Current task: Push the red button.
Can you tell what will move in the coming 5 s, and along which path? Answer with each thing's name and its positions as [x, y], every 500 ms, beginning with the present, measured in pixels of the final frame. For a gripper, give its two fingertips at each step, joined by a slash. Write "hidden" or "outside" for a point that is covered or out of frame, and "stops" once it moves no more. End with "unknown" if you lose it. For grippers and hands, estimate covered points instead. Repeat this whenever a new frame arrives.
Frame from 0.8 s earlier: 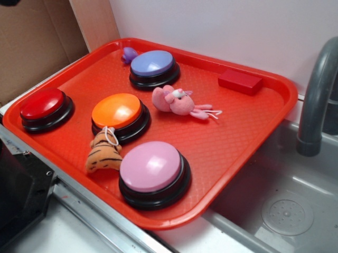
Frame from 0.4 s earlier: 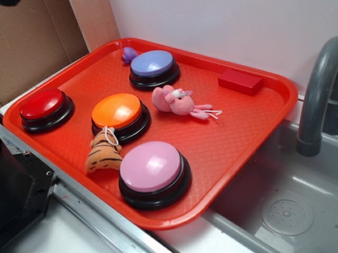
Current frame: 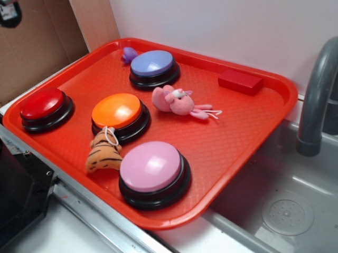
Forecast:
robot's right gripper: outside/[14, 29] outside [18, 70]/[30, 88] [22, 77]/[37, 93] [21, 76]/[37, 92] [32, 90]/[49, 102] [37, 91]/[58, 101] [28, 85]/[48, 97] [25, 74]/[44, 85] [27, 66]/[46, 78] [28, 61]/[47, 72]

